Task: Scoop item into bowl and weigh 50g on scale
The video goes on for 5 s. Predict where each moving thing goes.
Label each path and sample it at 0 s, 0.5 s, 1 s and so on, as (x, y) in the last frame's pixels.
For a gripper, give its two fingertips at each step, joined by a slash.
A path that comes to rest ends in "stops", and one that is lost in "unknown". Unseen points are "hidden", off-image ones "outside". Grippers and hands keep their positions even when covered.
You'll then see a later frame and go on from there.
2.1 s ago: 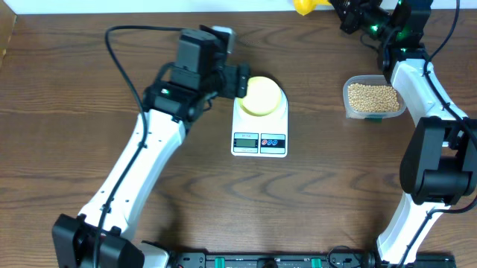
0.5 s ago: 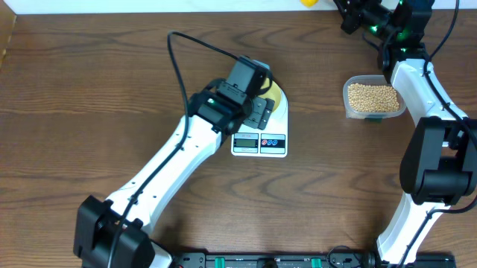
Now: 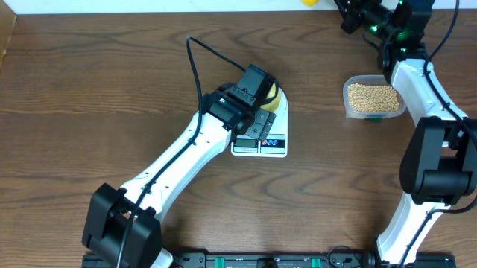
robot's left gripper: (234, 109)/(263, 123) (237, 119)/(265, 132) (240, 124)/(267, 138) (241, 127)/(267, 141) (240, 132)/(266, 146) (241, 130)/(266, 144) (240, 130)/(266, 143) (240, 129)/(265, 143) (240, 129)/(265, 143) (238, 127)/(263, 141) (236, 126)/(261, 140)

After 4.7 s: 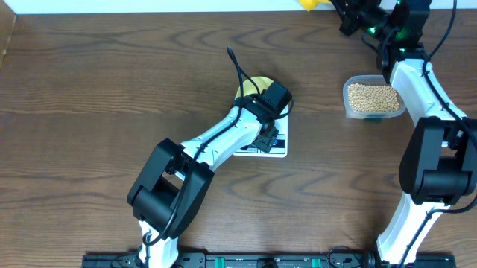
robot's left gripper: (236, 126)/(262, 140) (234, 126)/(260, 140) (229, 118)/(256, 132) (228, 114)/(256, 131) (218, 96)/(249, 113) (215, 103)/(245, 121) (211, 103)/(240, 119) stops

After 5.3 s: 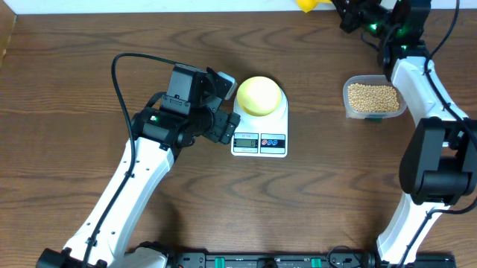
yellow measuring scoop: (309, 3) (301, 5) (297, 8) (333, 31) (361, 53) (381, 70) (387, 81) (390, 92) (388, 97) (385, 97) (381, 96)
robot's right gripper: outside outside outside (341, 17)/(341, 17) (367, 28)/(367, 28) (386, 47)/(386, 47) (383, 61)/(383, 61) (394, 74)/(394, 74) (388, 75)/(388, 75) (387, 75)/(387, 75) (383, 75)/(383, 75)

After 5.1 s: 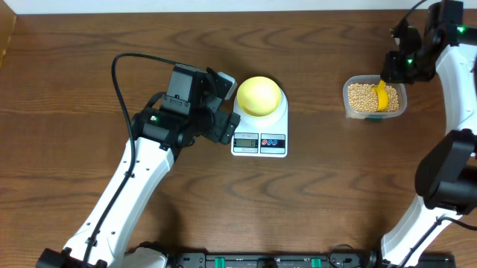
yellow measuring scoop: (381, 95) (379, 95) (377, 95) (375, 95) (373, 95) (377, 96) (377, 95) (379, 94) (381, 92) (384, 89) (389, 85)
robot's right gripper: (384, 75)/(384, 75) (381, 76)/(381, 76) (380, 77)/(380, 77) (382, 78)/(382, 78) (379, 78)/(379, 78) (390, 80)/(390, 80) (395, 78)/(395, 78) (403, 79)/(403, 79) (409, 78)/(409, 78) (413, 75)/(413, 75) (422, 73)/(422, 73)

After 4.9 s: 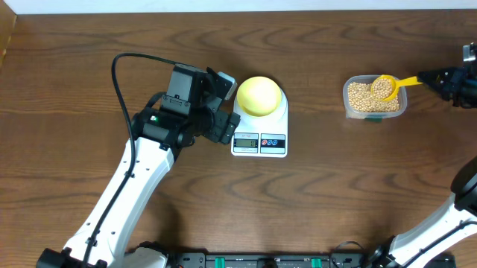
yellow measuring scoop: (389, 86) (388, 79) (387, 73) (387, 68) (379, 67) (365, 67) (350, 68) (337, 71) (327, 74) (315, 71) (302, 71)
robot's right gripper: (421, 74)/(421, 74) (422, 68)/(422, 68) (423, 63)/(423, 63) (425, 59)/(425, 59) (415, 57)/(415, 57) (398, 56)/(398, 56) (385, 55)/(385, 55) (368, 56)/(368, 56) (356, 57)/(356, 57) (342, 54)/(342, 54) (328, 52)/(328, 52)

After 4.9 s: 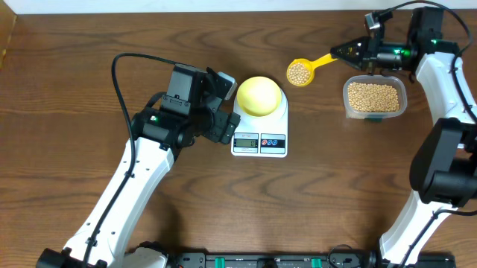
yellow measuring scoop: (305, 70) (291, 73) (282, 75) (276, 77) (270, 78) (266, 80) (263, 81) (263, 82) (261, 84) stops
robot's right gripper: (331, 51)/(331, 51) (314, 53)/(314, 53) (304, 55)/(304, 55) (293, 57)/(293, 57) (287, 58)/(287, 58) (284, 59)/(284, 59) (279, 62)/(279, 62) (275, 64)/(275, 64) stops

